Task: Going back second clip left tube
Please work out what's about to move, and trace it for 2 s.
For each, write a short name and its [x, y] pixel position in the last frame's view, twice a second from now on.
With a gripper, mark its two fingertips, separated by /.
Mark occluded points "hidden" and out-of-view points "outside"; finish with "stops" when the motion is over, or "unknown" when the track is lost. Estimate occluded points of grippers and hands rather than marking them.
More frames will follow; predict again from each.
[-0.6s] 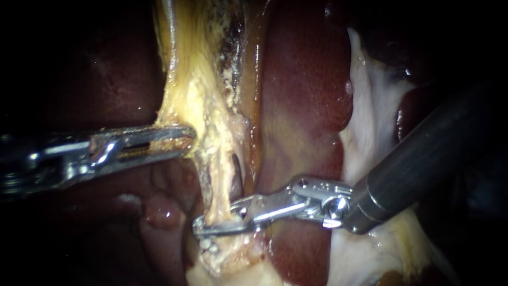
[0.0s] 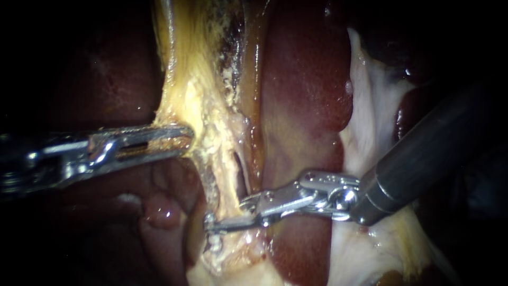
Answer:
white surgical clip: [226, 221] [227, 211] [226, 210] [228, 210] [234, 210]
yellowish gallbladder with tubes: [213, 103] [212, 102] [212, 102] [215, 101] [229, 100]
left gripper: [193, 131]/[190, 147] [192, 130]/[189, 146] [191, 129]/[188, 145] [197, 128]/[195, 144] [222, 124]/[220, 139]
right gripper: [206, 217]/[207, 230] [226, 195]/[230, 230] [274, 174]/[276, 217] [296, 149]/[300, 199] [295, 145]/[299, 196]

